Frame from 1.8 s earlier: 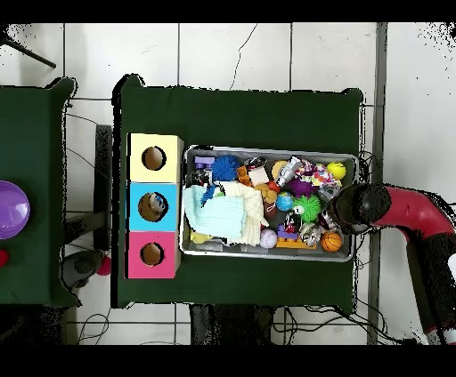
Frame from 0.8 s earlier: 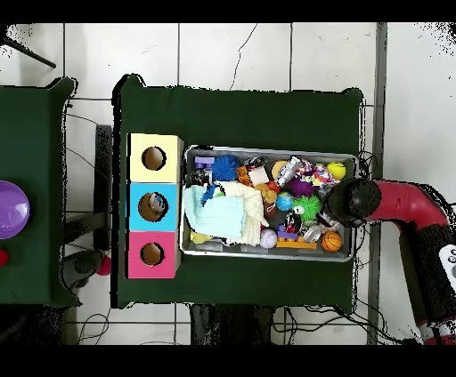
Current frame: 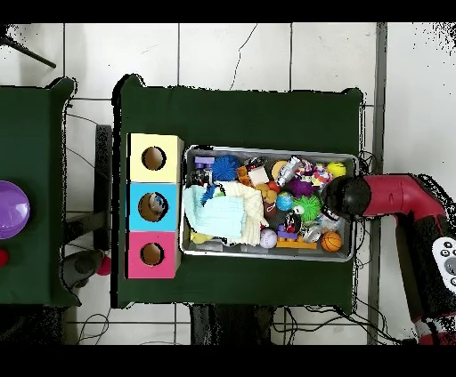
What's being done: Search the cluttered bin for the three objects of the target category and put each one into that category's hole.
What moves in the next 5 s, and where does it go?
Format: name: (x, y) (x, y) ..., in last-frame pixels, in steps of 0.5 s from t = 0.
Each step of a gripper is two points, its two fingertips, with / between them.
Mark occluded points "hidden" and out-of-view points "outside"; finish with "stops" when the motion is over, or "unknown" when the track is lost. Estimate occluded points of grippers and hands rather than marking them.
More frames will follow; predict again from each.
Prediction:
silver foil-wrapped object: (328, 223) (328, 223) (328, 223) (328, 223) (328, 224) (327, 224) (327, 224) (326, 224) (320, 223) (316, 225) (311, 226)
gripper: (332, 209)/(340, 199) (333, 208)/(341, 198) (329, 209)/(336, 199) (328, 211)/(335, 201) (321, 230)/(328, 220) (320, 237)/(326, 227) (323, 228)/(328, 217) (318, 223)/(324, 213) (308, 216)/(309, 213) stops

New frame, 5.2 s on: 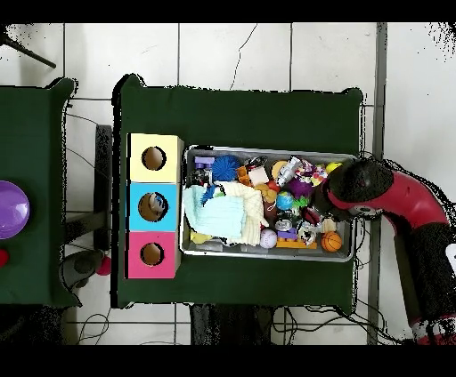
silver foil-wrapped object: (309, 226) (296, 219) (275, 209) (228, 183) (203, 174) (195, 183) (184, 183) (164, 171) (141, 164) (129, 172) (127, 181)
gripper: (302, 215)/(304, 212) (292, 206)/(294, 203) (267, 194)/(270, 192) (224, 164)/(227, 163) (206, 163)/(209, 162) (196, 177)/(200, 176) (184, 173)/(187, 172) (163, 160)/(167, 158) (137, 160)/(141, 159) (123, 170)/(127, 167) (130, 182)/(133, 180)

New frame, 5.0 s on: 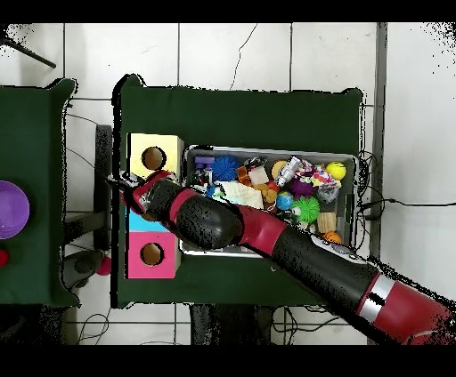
silver foil-wrapped object: (125, 180) (142, 194) (148, 201) (146, 211) (145, 211) (143, 208) (145, 207) (151, 206) stops
gripper: (128, 180)/(131, 177) (139, 193)/(142, 190) (143, 200)/(146, 197) (143, 209)/(146, 205) (141, 209)/(144, 206) (139, 206)/(141, 203) (137, 208)/(143, 201) (135, 210)/(145, 198) (138, 208)/(148, 196) (154, 204)/(164, 192) (171, 202)/(181, 190)

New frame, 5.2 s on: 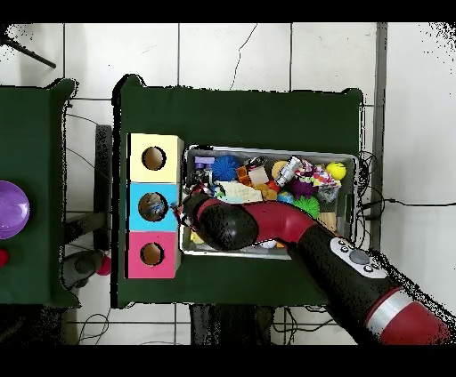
cream cloth: (242, 213) (242, 213) (242, 213) (242, 213) (242, 213) (242, 213) (243, 213) (244, 213) (244, 213) (247, 214) (263, 218)
light blue cloth: (215, 213) (215, 213) (215, 213) (215, 213) (215, 213) (215, 213) (215, 214) (216, 214) (217, 214) (218, 215) (225, 212)
green spiky ball: (306, 209) (306, 209) (306, 209) (306, 209) (306, 209) hidden (306, 209) hidden hidden hidden (324, 207)
orange toy brick: (244, 176) (244, 176) (244, 176) (244, 176) (244, 176) (244, 176) (244, 176) (244, 176) (243, 176) (247, 179) (268, 188)
gripper: (178, 201)/(188, 190) (178, 199)/(187, 188) (179, 199)/(189, 188) (186, 198)/(196, 187) (226, 194)/(237, 185) (243, 193)/(255, 185) (241, 205)/(252, 198) (244, 205)/(256, 199) (251, 201)/(251, 201) (259, 204)/(259, 204) (283, 209)/(283, 209)

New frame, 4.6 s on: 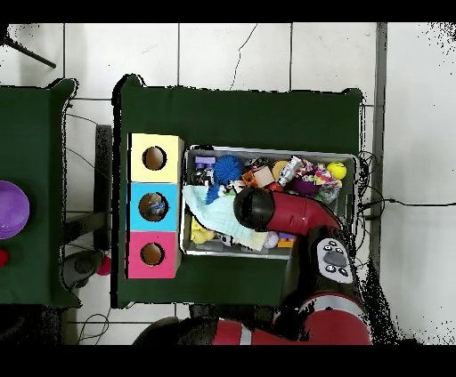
cream cloth: (250, 216) (269, 220) (301, 221) (319, 220) (326, 218) (325, 218) (327, 218) stops
light blue cloth: (219, 215) (227, 211) (226, 209) (226, 209) (226, 209) (226, 209) (226, 209) (226, 209) (222, 205) stops
green spiky ball: hidden (324, 207) hidden (314, 206) (314, 206) hidden hidden (314, 206) stops
orange toy brick: (251, 181) (276, 191) (308, 195) (331, 190) (338, 187) stops
gripper: (263, 205)/(263, 205) (290, 210)/(290, 210) (326, 215)/(326, 215) (343, 211)/(348, 208) (330, 202)/(344, 199) (303, 200)/(315, 200) (267, 205)/(278, 205) (244, 213)/(256, 212) (233, 216)/(245, 214) (229, 212)/(239, 210) (240, 210)/(240, 210)

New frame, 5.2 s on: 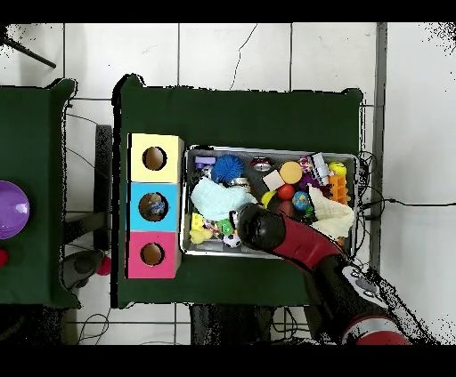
light blue cloth: (223, 202) (235, 207) (252, 212) (270, 217) (275, 218) (289, 222) (319, 225) (327, 225) (322, 226) (301, 229) (280, 232)
gripper: (247, 211)/(247, 211) (267, 219)/(267, 219) (289, 224)/(289, 224) (299, 224)/(299, 224) (303, 226)/(303, 226) (323, 233)/(323, 233) (351, 236)/(351, 236) (354, 235)/(354, 235) (336, 234)/(336, 234) (302, 233)/(302, 233) (266, 241)/(266, 241)

